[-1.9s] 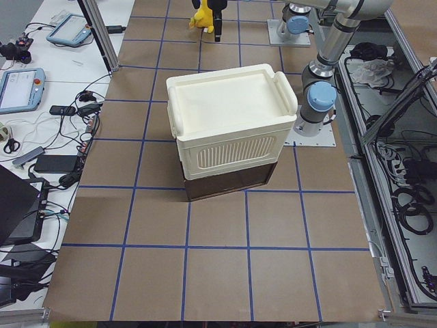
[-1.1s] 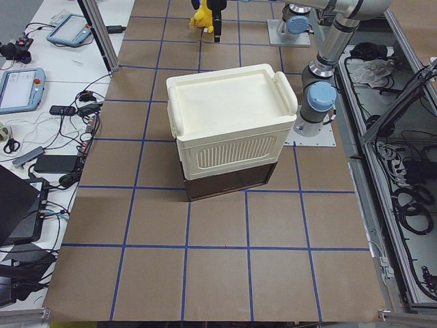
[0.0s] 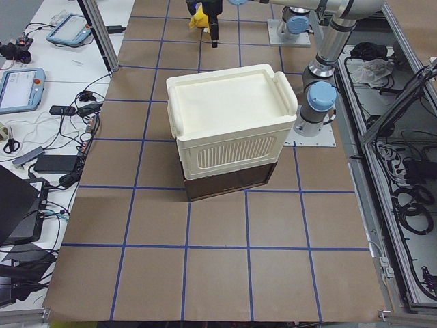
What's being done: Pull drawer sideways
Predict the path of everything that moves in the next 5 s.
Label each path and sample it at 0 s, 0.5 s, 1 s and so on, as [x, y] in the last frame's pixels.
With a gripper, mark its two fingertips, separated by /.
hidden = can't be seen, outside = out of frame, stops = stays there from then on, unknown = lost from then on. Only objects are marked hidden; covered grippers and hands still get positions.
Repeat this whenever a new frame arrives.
black two-finger gripper: [214, 47]/[214, 44] [214, 59]/[214, 56] [214, 72]/[214, 68] [215, 87]/[214, 83] [215, 102]/[214, 98] [213, 106]/[212, 102] [211, 110]/[210, 106] [210, 112]/[209, 108] stops

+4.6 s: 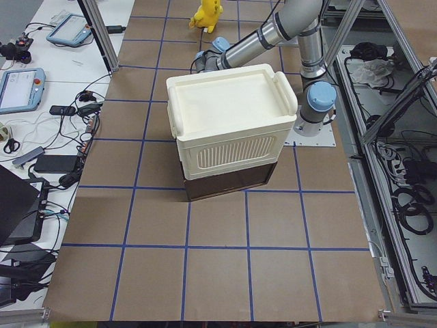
black two-finger gripper: [209, 113]/[209, 109] [209, 113]/[209, 109] [209, 112]/[209, 109] [210, 111]/[210, 108] [210, 110]/[210, 106] [210, 109]/[210, 105] [210, 107]/[210, 104] [210, 106]/[210, 103] [210, 104]/[210, 101] stops

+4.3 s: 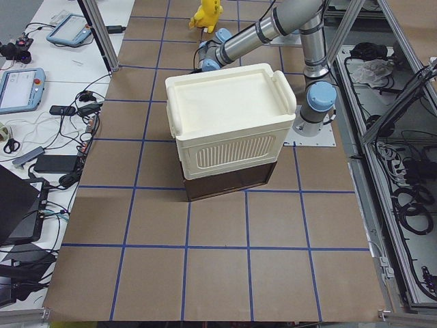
black two-finger gripper: [210, 103]/[210, 100] [210, 102]/[210, 99] [210, 101]/[210, 98] [210, 99]/[210, 96] [210, 97]/[211, 95] [208, 92]/[210, 90] [206, 83]/[209, 82] [204, 74]/[208, 73] [207, 53]/[208, 51] [208, 48]/[209, 45] [210, 45]/[211, 41]

